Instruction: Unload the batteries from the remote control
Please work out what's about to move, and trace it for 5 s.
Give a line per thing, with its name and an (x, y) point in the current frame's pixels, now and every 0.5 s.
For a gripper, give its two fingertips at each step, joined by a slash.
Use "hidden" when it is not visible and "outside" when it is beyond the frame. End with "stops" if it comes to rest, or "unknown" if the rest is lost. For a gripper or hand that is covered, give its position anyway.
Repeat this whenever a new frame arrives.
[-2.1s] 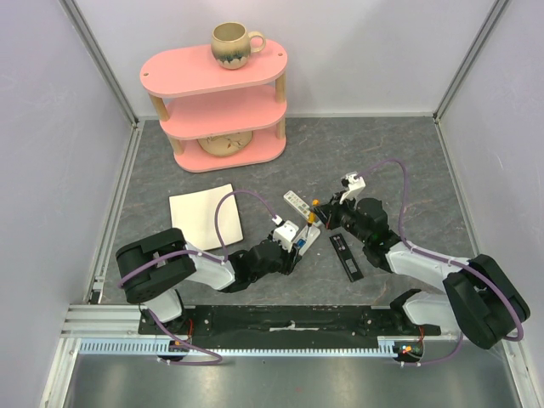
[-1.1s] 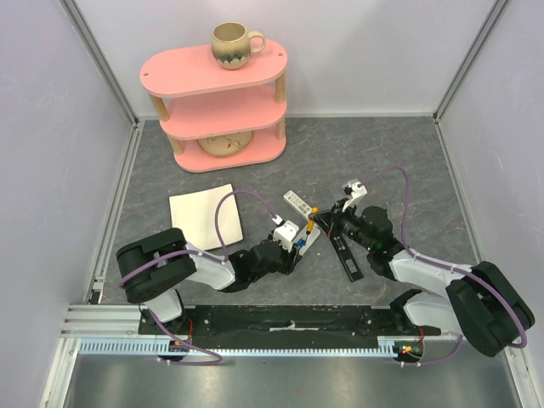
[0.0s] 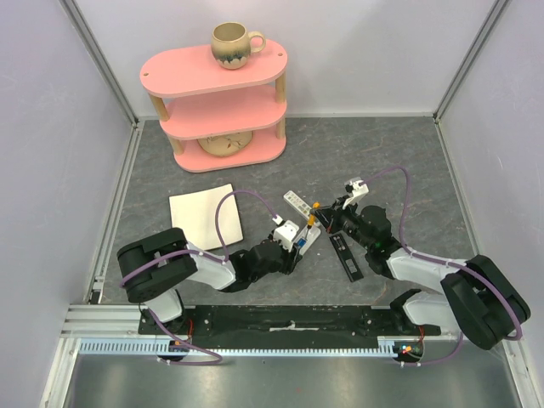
orange-handled screwdriver: (311, 221) (312, 223) (305, 224) (306, 223) (308, 222) (315, 216) (320, 213) (320, 211) (319, 219) (316, 227) (314, 231)
blue battery: (302, 243) (302, 243) (306, 237) (310, 236) (313, 235) (315, 237) (331, 249) stops
robot's left gripper: (290, 249)/(300, 256) (290, 249)/(300, 256) (290, 248)/(300, 256) (291, 248)/(301, 256) (291, 248)/(301, 256) (291, 248)/(301, 256) (291, 249)/(301, 256) (292, 254)/(311, 267) (293, 265)/(304, 274) (285, 266)/(285, 266) (294, 262)/(294, 262)
robot's right gripper: (314, 209)/(315, 209) (315, 213)/(315, 213) (307, 215)/(308, 215) (312, 210)/(312, 210) (310, 212)/(311, 212) (320, 204)/(320, 204) (324, 203)/(324, 203) (324, 201)/(324, 201) (323, 207)/(323, 207) (319, 218)/(319, 218) (317, 221)/(317, 221)

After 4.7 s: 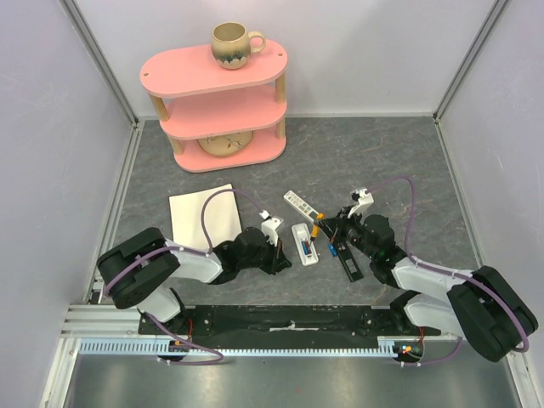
orange-handled screwdriver: (314, 231) (313, 230) (311, 230) (317, 220) (325, 212) (336, 213) (333, 214) (328, 210) (328, 207) (331, 206) (334, 206)
wide white remote control: (304, 244) (302, 244) (294, 246) stops
blue battery: (304, 247) (305, 251) (315, 270) stops
robot's left gripper: (290, 263)/(290, 263) (302, 259)/(302, 259) (305, 256)/(305, 256) (291, 255)/(296, 258) (272, 241)/(291, 252) (275, 212)/(296, 217) (280, 187)/(299, 192) (286, 194)/(302, 198) (288, 196)/(302, 200) stops
robot's right gripper: (318, 221)/(318, 221) (317, 220)/(317, 220) (316, 220)/(316, 220) (316, 212)/(316, 212) (330, 203)/(330, 203) (343, 202)/(343, 202) (338, 206)/(338, 206) (332, 199)/(332, 199) (332, 198)/(332, 198) (336, 197)/(336, 197) (338, 195)/(338, 195)

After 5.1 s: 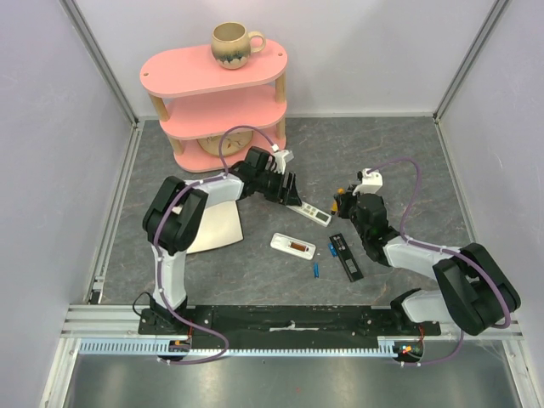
orange-handled screwdriver: (335, 205) (335, 206) (335, 206) (335, 204) (338, 201) (341, 200) (343, 200) (343, 201) (336, 199) (318, 203) (306, 205)
slim white remote control: (309, 212) (313, 215) (313, 217) (310, 217) (311, 215) (306, 211) (309, 218) (311, 221) (308, 221) (294, 234) (289, 239)
orange battery: hidden hidden (327, 214) (331, 206) hidden (346, 185) (346, 184) (346, 184) (346, 184) (346, 184) hidden
robot's left gripper: (290, 200)/(302, 205) (309, 196)/(320, 203) (312, 211)/(323, 217) (308, 208)/(321, 216) (313, 214)/(316, 216) (301, 210)/(304, 213) (301, 222)/(311, 232) (296, 218)/(311, 233) (295, 225)/(301, 231) (274, 241)/(280, 248) (266, 244)/(279, 255)
robot's right gripper: (339, 195)/(339, 195) (340, 196)/(340, 196) (339, 196)/(339, 196) (339, 195)/(339, 195) (343, 189)/(344, 189) (347, 190)/(347, 190) (348, 190)/(348, 190) (349, 190)/(349, 190) (343, 188)/(343, 188) (322, 190)/(322, 190) (307, 195)/(307, 195)

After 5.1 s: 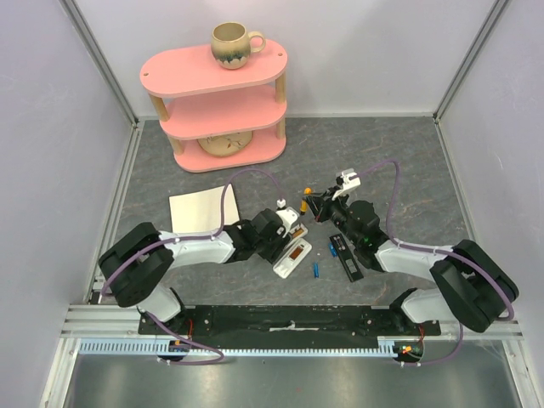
orange-handled screwdriver: (303, 205) (306, 204) (307, 205) (305, 206) (305, 207) (311, 207) (312, 207) (314, 207) (301, 222) (304, 195) (307, 197)
robot's right gripper: (307, 194)/(307, 194) (309, 193)/(309, 193) (309, 195)/(309, 195) (308, 195)/(308, 195) (306, 197)/(306, 197) (313, 198)/(314, 198) (314, 199)/(314, 199) (316, 200)/(317, 200) (304, 214)/(304, 214) (311, 182)/(311, 182) (311, 188)/(311, 188)

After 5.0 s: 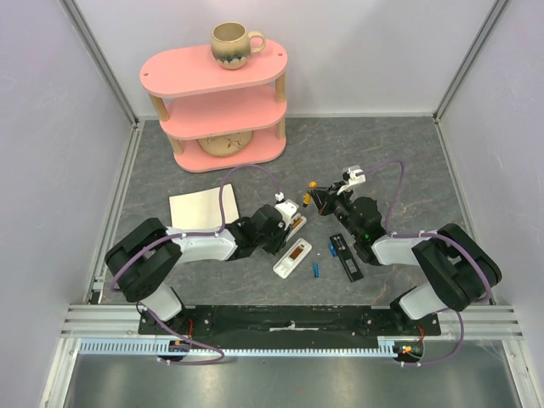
robot's right gripper: (312, 188)/(312, 188) (313, 189)/(313, 189) (311, 192)/(311, 192) (310, 193)/(310, 192) (299, 203)/(299, 203) (310, 189)/(310, 189) (312, 188)/(312, 188) (310, 190)/(310, 190) (306, 190)/(306, 190) (317, 191)/(318, 191) (319, 191)/(319, 191)

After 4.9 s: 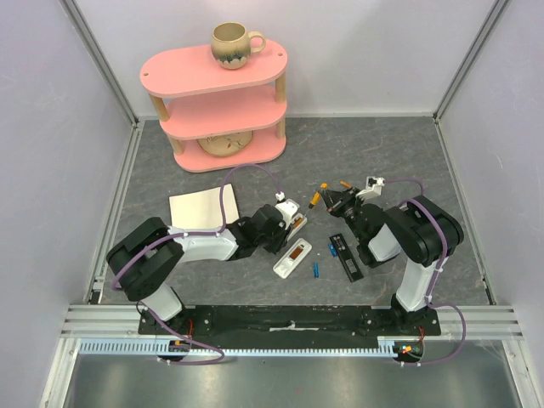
orange-handled screwdriver: (315, 199) (301, 212) (300, 202) (303, 195) (307, 199) (312, 202) (313, 205) (314, 208) (314, 209) (314, 207) (315, 195)
robot's right gripper: (319, 191)/(319, 191) (306, 203)/(306, 203) (302, 210)/(302, 210) (313, 181)/(313, 181) (314, 189)/(314, 189) (316, 193)/(316, 193) (323, 197)/(323, 197) (324, 198)/(324, 198) (321, 202)/(321, 202) (323, 200)/(323, 200) (322, 188)/(322, 188)

